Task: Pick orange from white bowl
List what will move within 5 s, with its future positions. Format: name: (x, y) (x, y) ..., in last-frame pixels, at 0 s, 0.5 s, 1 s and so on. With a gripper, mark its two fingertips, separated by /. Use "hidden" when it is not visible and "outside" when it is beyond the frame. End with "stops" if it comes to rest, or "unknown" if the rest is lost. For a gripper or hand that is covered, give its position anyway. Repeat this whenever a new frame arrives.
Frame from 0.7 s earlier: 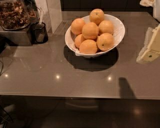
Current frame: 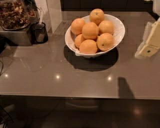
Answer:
robot gripper: (138, 57)/(142, 0) (128, 45)/(134, 0) (119, 33)/(125, 0) (113, 23)/(120, 0) (113, 16)/(121, 0) (114, 9)/(122, 0) (113, 12)/(122, 0) (112, 21)/(121, 1) (110, 34)/(119, 2) (108, 34)/(117, 3) (102, 34)/(111, 4)

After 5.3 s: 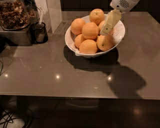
orange: (90, 31) (90, 31) (90, 31) (90, 31) (90, 31) (90, 31) (90, 31) (91, 31) (92, 31) (96, 27) (100, 24)
robot gripper: (102, 34)/(111, 5) (101, 34)/(108, 6) (96, 37)/(102, 10) (89, 39)/(93, 17) (87, 42)/(91, 21) (87, 43)/(92, 21) (87, 42)/(92, 21) (89, 39)/(93, 22) (90, 39)/(94, 22) (93, 36)/(98, 18) (97, 35)/(103, 14)

